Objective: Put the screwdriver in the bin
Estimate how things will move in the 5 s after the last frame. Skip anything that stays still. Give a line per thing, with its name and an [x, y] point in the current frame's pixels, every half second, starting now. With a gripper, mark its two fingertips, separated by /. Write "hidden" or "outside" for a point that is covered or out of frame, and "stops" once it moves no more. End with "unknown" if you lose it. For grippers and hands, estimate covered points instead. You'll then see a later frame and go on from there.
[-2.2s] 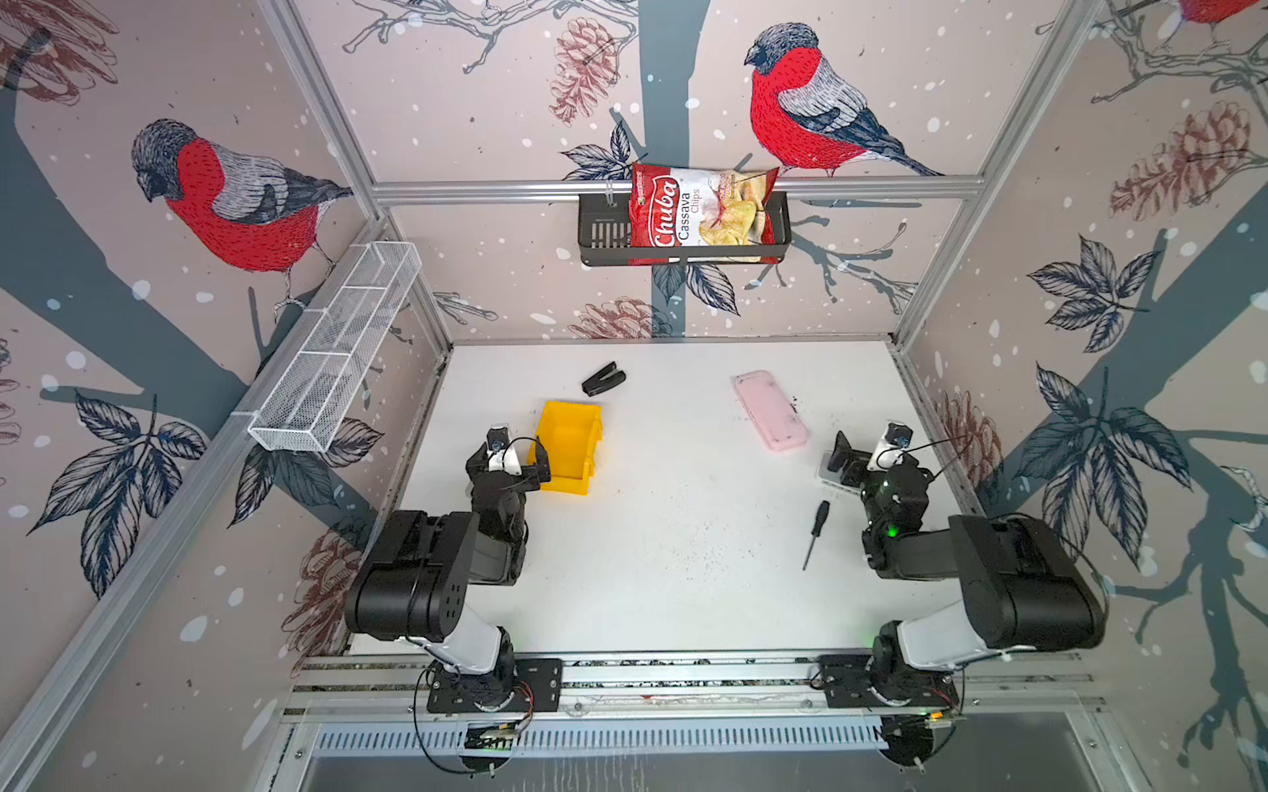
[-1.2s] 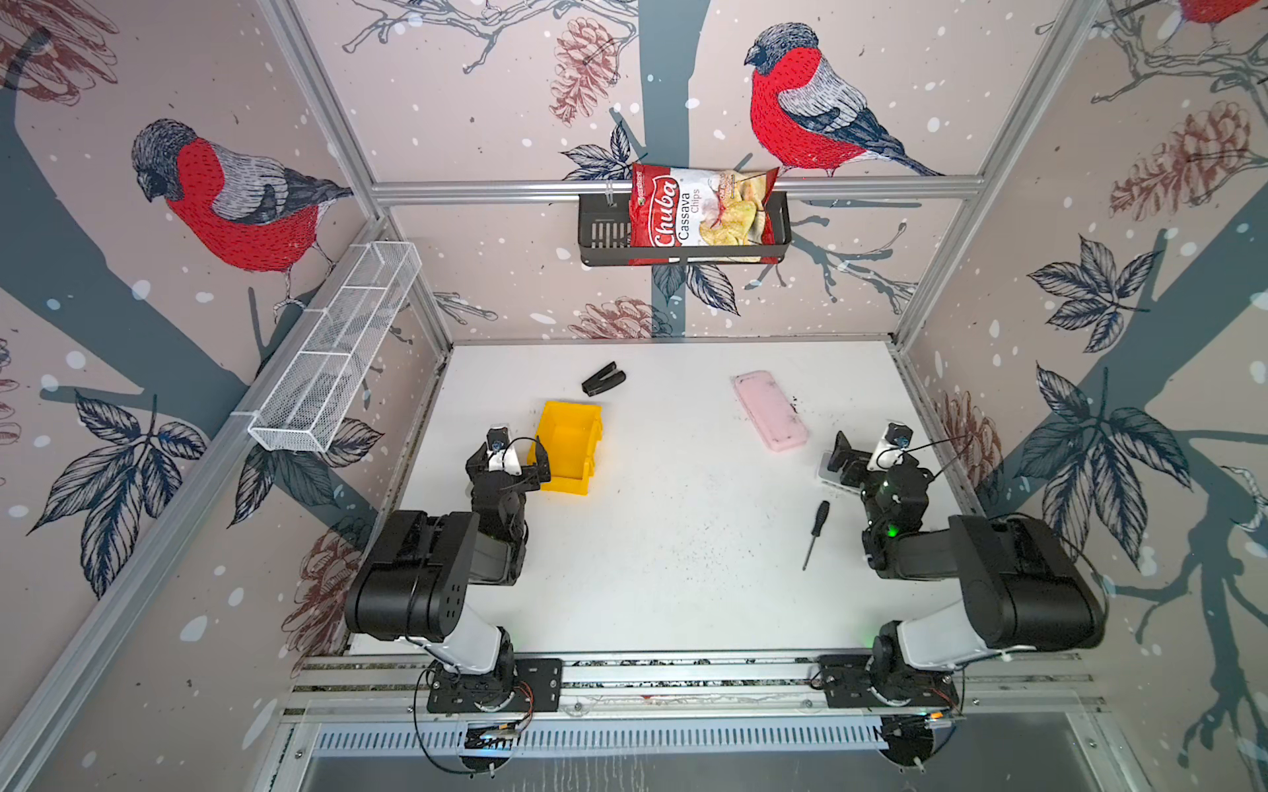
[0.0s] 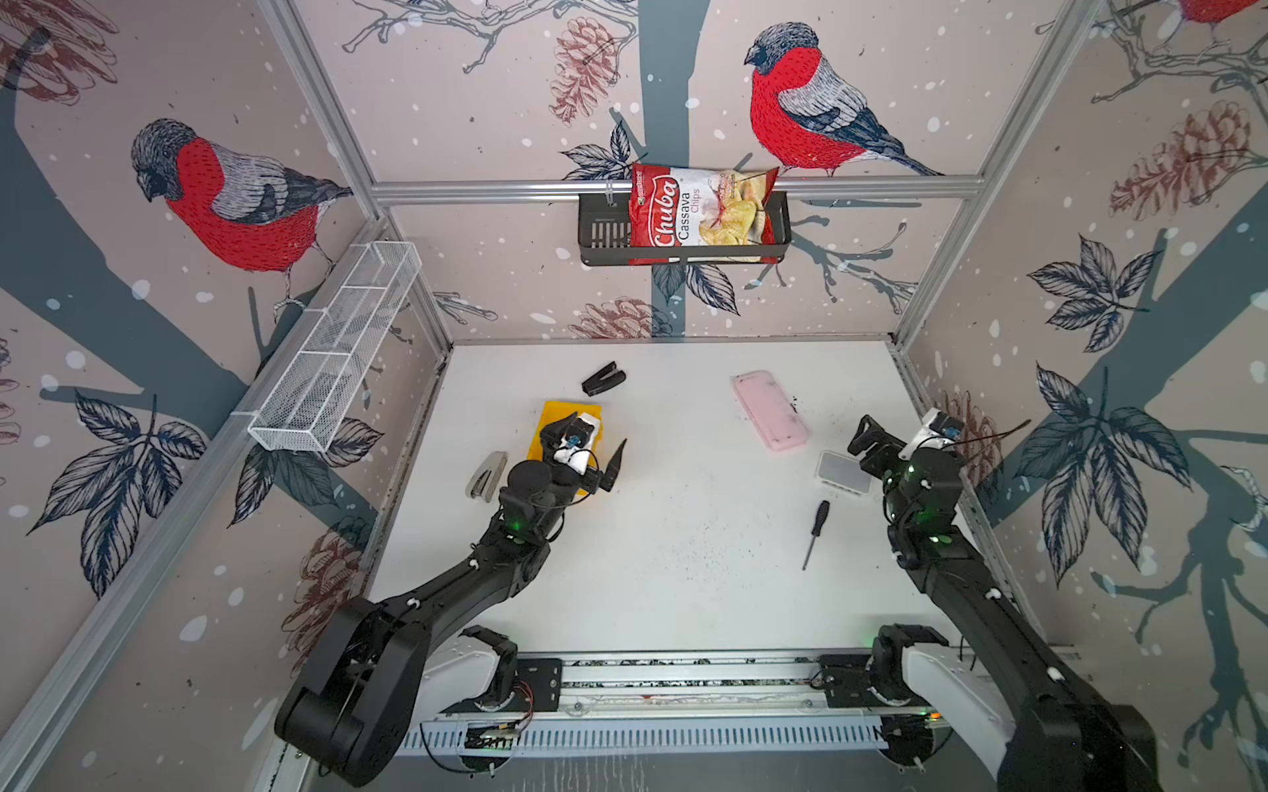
black screwdriver: [816, 531] [816, 531] [816, 531] [816, 531] [816, 529] [816, 532] [815, 526] [812, 509] [788, 478] [764, 447] [725, 426]
robot's left gripper: [578, 415]/[624, 440] [667, 442]/[698, 488] [685, 468]/[704, 520] [686, 476]/[703, 529] [686, 478]/[703, 531] [686, 479]/[703, 532] [685, 478]/[703, 529] [684, 472]/[705, 522] [680, 460]/[708, 503] [659, 437]/[694, 463] [663, 429]/[694, 447]
robot's right gripper: [865, 418]/[910, 443] [822, 450]/[864, 474] [805, 483]/[846, 510] [808, 500]/[833, 516] [817, 504]/[830, 513] [821, 505]/[830, 510] [825, 501]/[833, 507] [823, 479]/[831, 484] [809, 445]/[817, 449] [774, 412]/[781, 414] [727, 390]/[733, 390]

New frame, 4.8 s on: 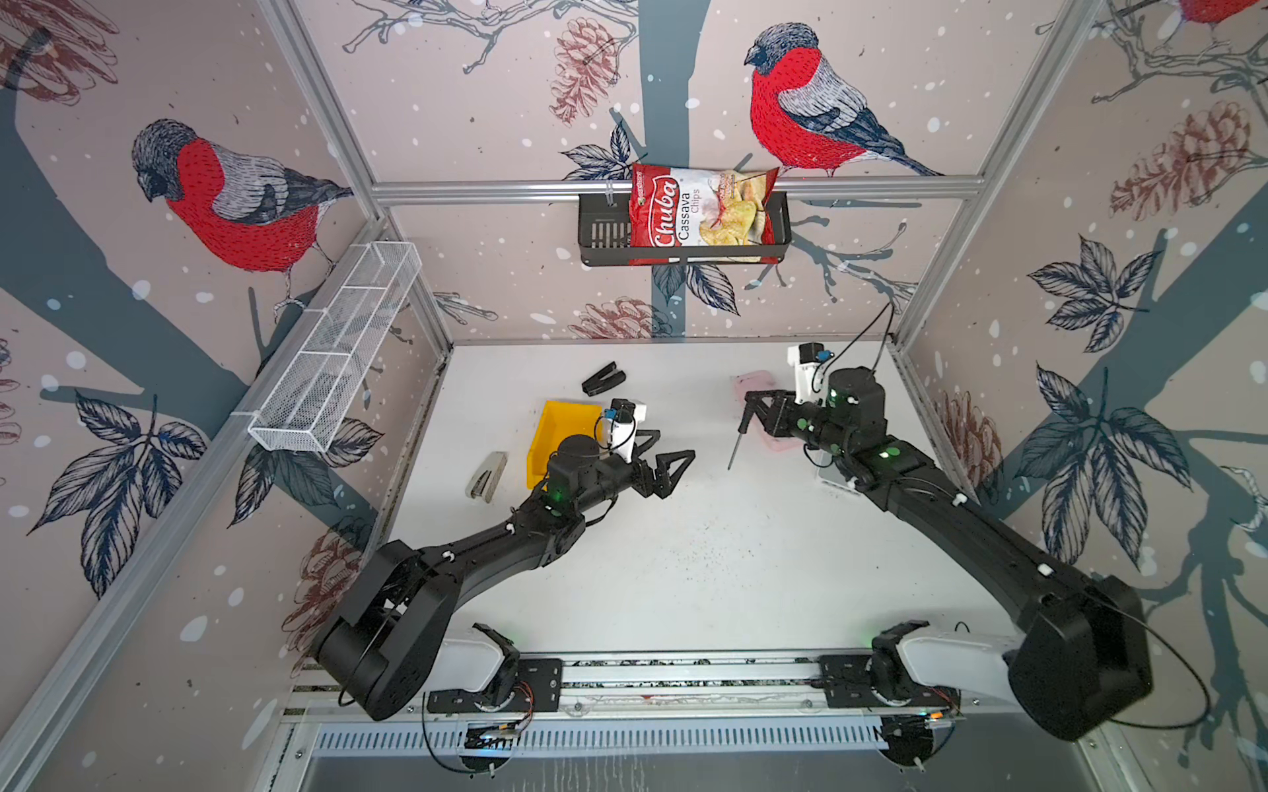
black screwdriver: [741, 430] [701, 422] [685, 424] [685, 424] [674, 419] [624, 407] [573, 402] [565, 422] [569, 449] stops
robot's left gripper: [660, 433]/[693, 453] [666, 426]/[689, 439] [684, 421]/[696, 430] [690, 424]/[692, 426] [684, 422]/[688, 425] [625, 407]/[630, 409] [574, 403]/[581, 403] [562, 415]/[569, 418] [565, 434]/[570, 438] [567, 442]/[572, 446] [563, 430]/[578, 441]
robot's right gripper: [747, 395]/[753, 396] [702, 388]/[708, 387] [685, 391]/[690, 389] [685, 392]/[689, 390] [679, 395]/[700, 385] [666, 400]/[693, 379] [633, 426]/[659, 390] [627, 437]/[653, 398] [631, 454]/[656, 412] [633, 455]/[659, 414] [638, 449]/[666, 409]

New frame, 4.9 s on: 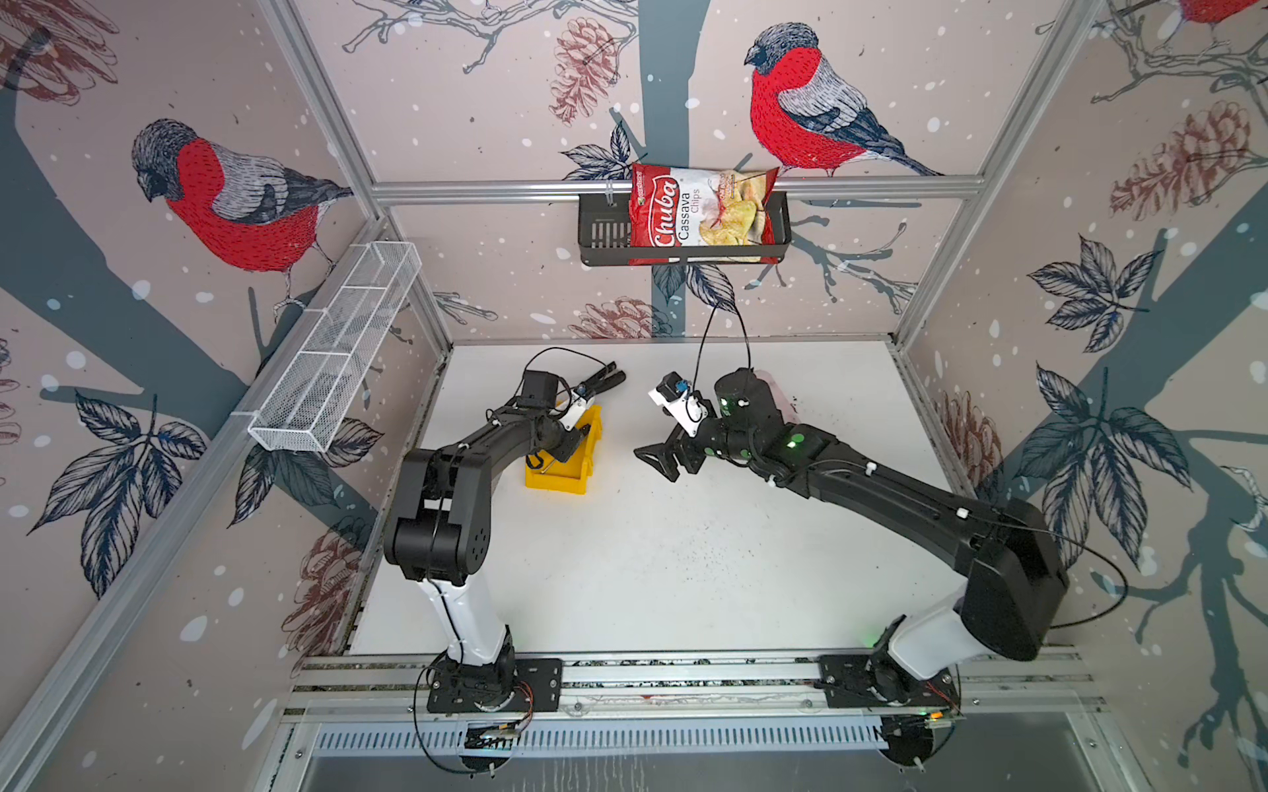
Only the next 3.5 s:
robot's left gripper: [564, 434]/[577, 444] [551, 412]/[583, 434] [527, 411]/[574, 429] [495, 452]/[547, 454] [486, 459]/[538, 455] [492, 452]/[542, 449] [487, 443]/[537, 438] [487, 444]/[537, 438]
robot's right gripper: [636, 452]/[663, 411] [663, 430]/[695, 396] [763, 383]/[809, 372] [849, 433]/[901, 442] [850, 443]/[900, 455] [842, 441]/[890, 451] stops

